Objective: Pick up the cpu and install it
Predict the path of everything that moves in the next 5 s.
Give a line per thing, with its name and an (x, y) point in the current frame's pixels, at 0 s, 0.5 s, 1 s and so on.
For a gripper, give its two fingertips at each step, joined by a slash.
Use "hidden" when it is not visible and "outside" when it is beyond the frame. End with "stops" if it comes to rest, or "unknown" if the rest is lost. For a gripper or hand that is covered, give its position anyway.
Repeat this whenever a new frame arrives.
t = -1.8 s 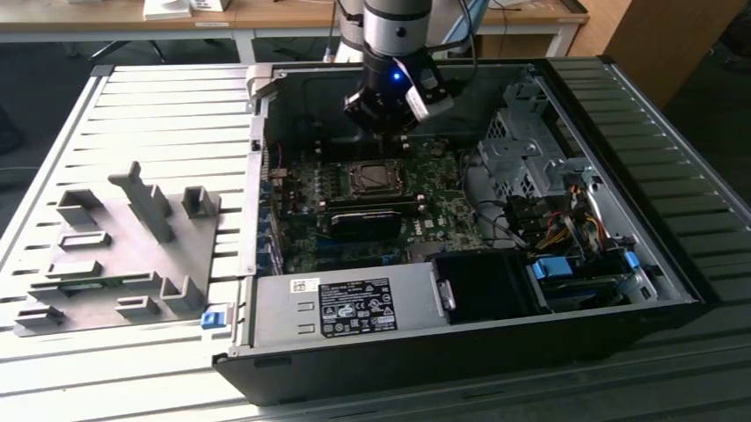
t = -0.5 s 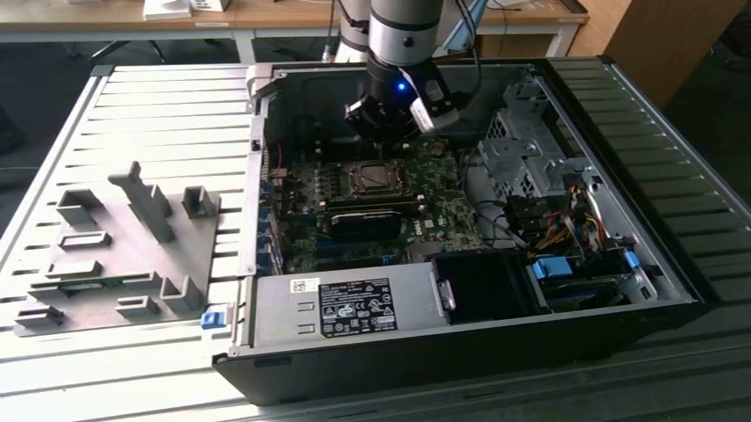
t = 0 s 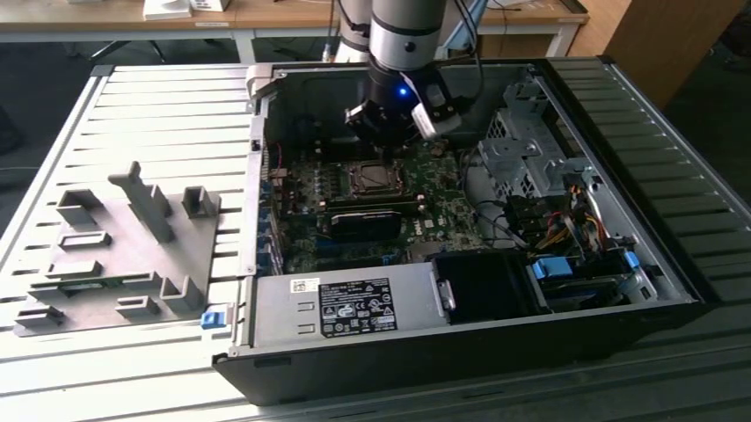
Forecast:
metal CPU socket lever: (388, 184) (388, 184) (388, 184) (388, 184) (386, 185) (384, 186) (382, 187) (380, 189) (379, 191) stops
gripper: (386, 170)/(386, 170) (387, 174)/(387, 174) (388, 180)/(388, 180) (388, 184)/(388, 184) (384, 187)/(383, 187) (379, 190)/(379, 190) (374, 192)/(374, 192) (374, 196)/(373, 196) (373, 200)/(373, 200) stops

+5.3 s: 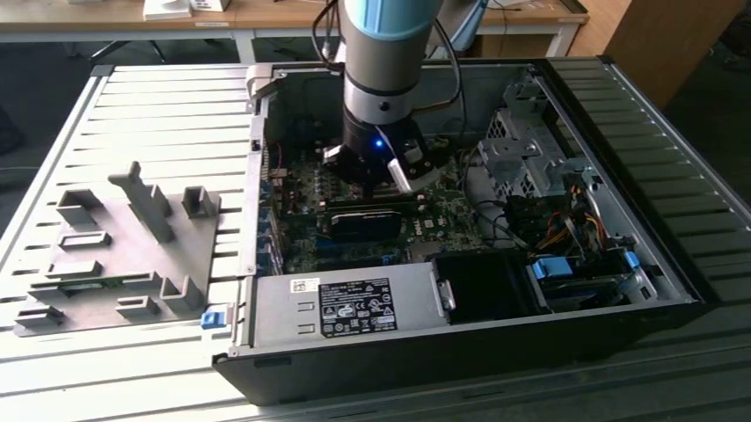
gripper: (368, 203)/(367, 203) (365, 201)/(365, 201) (360, 201)/(360, 201) (358, 201)/(357, 201) (357, 201)/(357, 201) (356, 202)/(356, 202) (356, 203)/(355, 203) stops

